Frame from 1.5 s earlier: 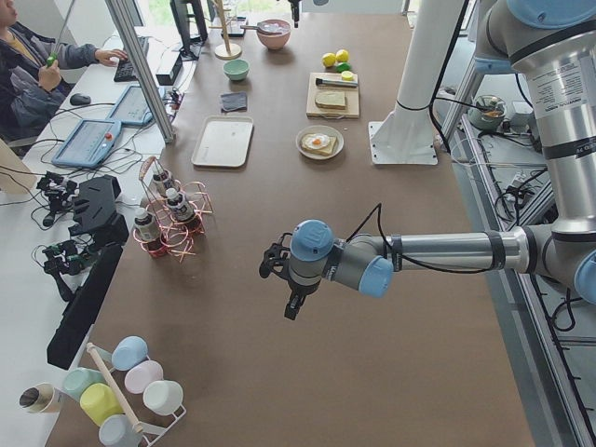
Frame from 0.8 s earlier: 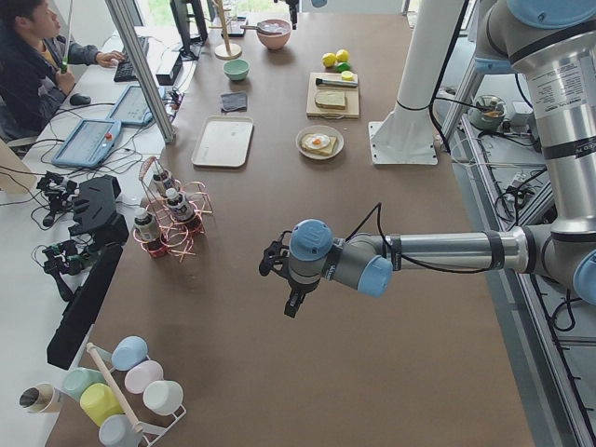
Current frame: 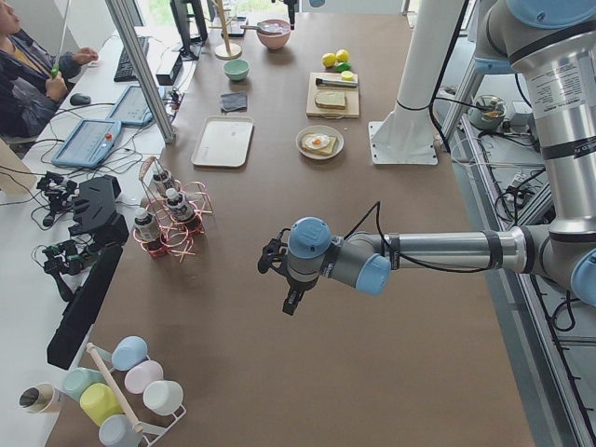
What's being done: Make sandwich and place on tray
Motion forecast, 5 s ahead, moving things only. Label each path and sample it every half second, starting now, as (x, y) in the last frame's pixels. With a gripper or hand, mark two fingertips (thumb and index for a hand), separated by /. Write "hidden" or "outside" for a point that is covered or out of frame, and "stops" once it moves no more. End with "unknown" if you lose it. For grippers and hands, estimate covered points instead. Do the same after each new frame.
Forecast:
hand on the right: (90, 61)/(98, 58) (81, 68)/(88, 66) (71, 75)/(78, 74) (62, 82)/(67, 83) (62, 83)/(68, 85) stops
robot's left gripper: (292, 309)/(305, 281) (290, 307)/(304, 279) (291, 308)/(304, 280) (292, 309)/(306, 281) (292, 309)/(305, 281) (287, 309)/(300, 281) (279, 309)/(292, 281) (273, 310)/(285, 282) (273, 312)/(286, 284) (277, 313)/(289, 284) (278, 312)/(290, 283)
robot's right gripper: (291, 28)/(290, 19) (292, 28)/(290, 20) (290, 27)/(290, 18) (289, 25)/(292, 15) (288, 24)/(292, 14) (286, 21)/(290, 12) (288, 17)/(291, 8) (290, 11)/(292, 2) (291, 12)/(292, 4) (297, 26)/(294, 20) (305, 39)/(302, 34)

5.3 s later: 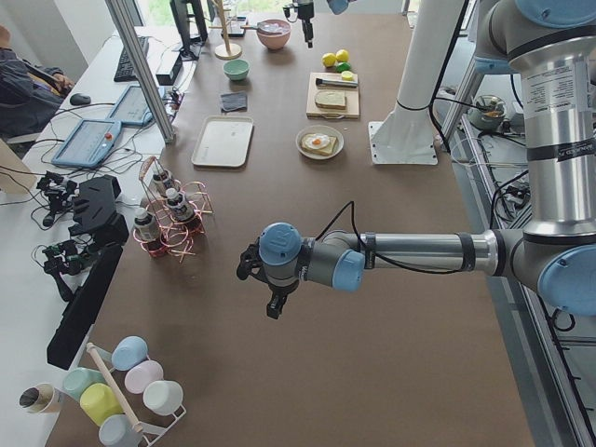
robot's left gripper: (278, 311)/(291, 281) (279, 311)/(292, 282) (280, 315)/(293, 285) (281, 316)/(293, 286) (286, 319)/(297, 289) (288, 320)/(299, 290) stops
robot's right gripper: (310, 50)/(307, 44) (319, 70)/(317, 64) (327, 83)/(326, 77) (328, 88)/(328, 82) (330, 91)/(329, 85) (330, 93)/(330, 87) (331, 94)/(331, 89) (331, 94)/(331, 90) (331, 91)/(331, 90) (327, 87)/(327, 87) (324, 100)/(324, 100)

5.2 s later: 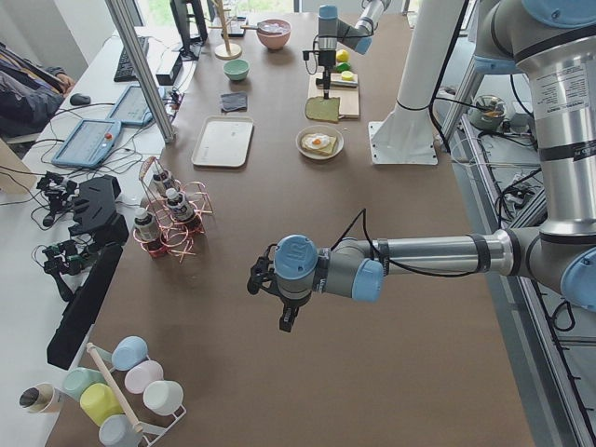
bread slice with green spread: (322, 109) (322, 120) (321, 131) (321, 136) (320, 139) (320, 139) (320, 139) hidden hidden hidden hidden
robot's left gripper: (289, 322)/(300, 291) (288, 319)/(299, 289) (287, 318)/(298, 287) (287, 318)/(298, 287) (285, 315)/(296, 284) (284, 265)/(287, 236) (290, 202)/(290, 177) (304, 171)/(303, 151) (312, 162)/(312, 151) stops
robot's right gripper: (325, 107)/(325, 107) (325, 120)/(325, 120) (323, 125)/(323, 124) (323, 127)/(323, 127) (321, 129)/(322, 127) (312, 117)/(315, 114) (296, 91)/(299, 86) (291, 58)/(292, 53) (295, 41)/(296, 36) stops

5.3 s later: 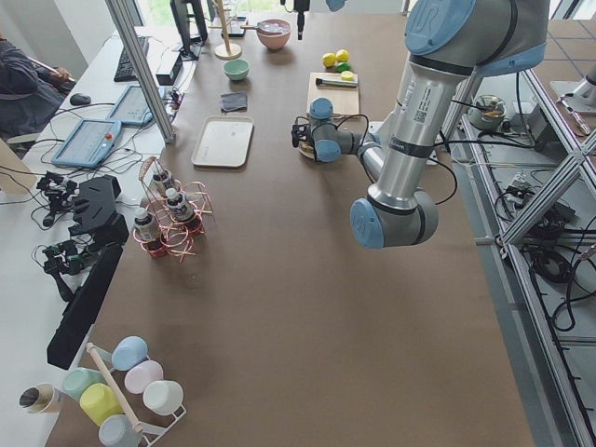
round white plate: (319, 142) (318, 141) (311, 137) (273, 129) (247, 130) (229, 135) (221, 138) stops
bread slice with fried egg: (319, 143) (317, 142) (311, 138) (273, 130) (246, 131) (228, 136) (220, 139) stops
hand on the right: (61, 75)/(69, 78) (58, 62)/(66, 68) (59, 68)/(68, 71) (61, 73)/(70, 75) stops
robot's left gripper: (316, 160)/(316, 156) (316, 158)/(316, 157) (306, 150)/(306, 149) (270, 143)/(270, 142) (231, 148)/(231, 147) (219, 149)/(219, 148) (218, 161)/(219, 146) (230, 169)/(231, 147) (240, 209)/(245, 185) (242, 261)/(253, 235) (246, 309)/(261, 280)
robot's right gripper: (298, 39)/(298, 34) (298, 39)/(298, 34) (298, 39)/(298, 34) (298, 39)/(298, 34) (297, 37)/(297, 32) (296, 37)/(296, 32) (294, 38)/(294, 32) (290, 33)/(290, 27) (286, 24)/(286, 17) (289, 14)/(288, 7) (290, 11)/(289, 3)

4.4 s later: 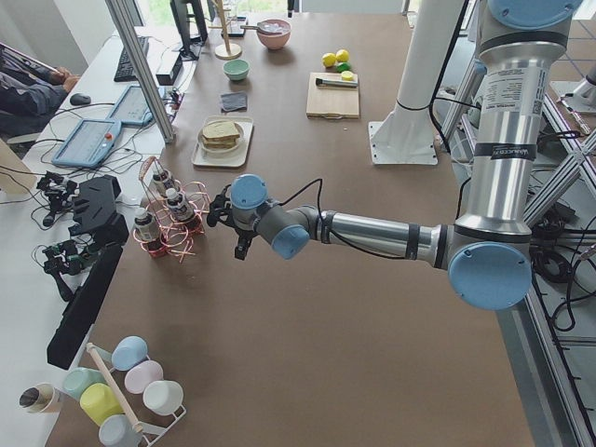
hand on the right: (61, 74)/(71, 75) (61, 74)/(71, 75) (61, 74)/(71, 75) (62, 75)/(71, 77) (62, 76)/(71, 79) (62, 76)/(71, 79) (62, 76)/(71, 79) (65, 77)/(73, 78) (68, 77)/(77, 75) (72, 77)/(81, 73) (91, 61)/(99, 57)
robot's left gripper: (243, 253)/(253, 227) (243, 300)/(257, 272) (264, 328)/(277, 296) (273, 316)/(283, 285) (275, 315)/(286, 284) (276, 318)/(287, 287) (286, 330)/(298, 298) (283, 328)/(295, 296) (282, 332)/(293, 299) (278, 336)/(286, 302) (266, 331)/(275, 297)
robot's right gripper: (288, 16)/(287, 9) (290, 11)/(288, 3) (293, 12)/(290, 4) (294, 11)/(291, 3) (295, 8)/(293, 0) (297, 7)/outside stops

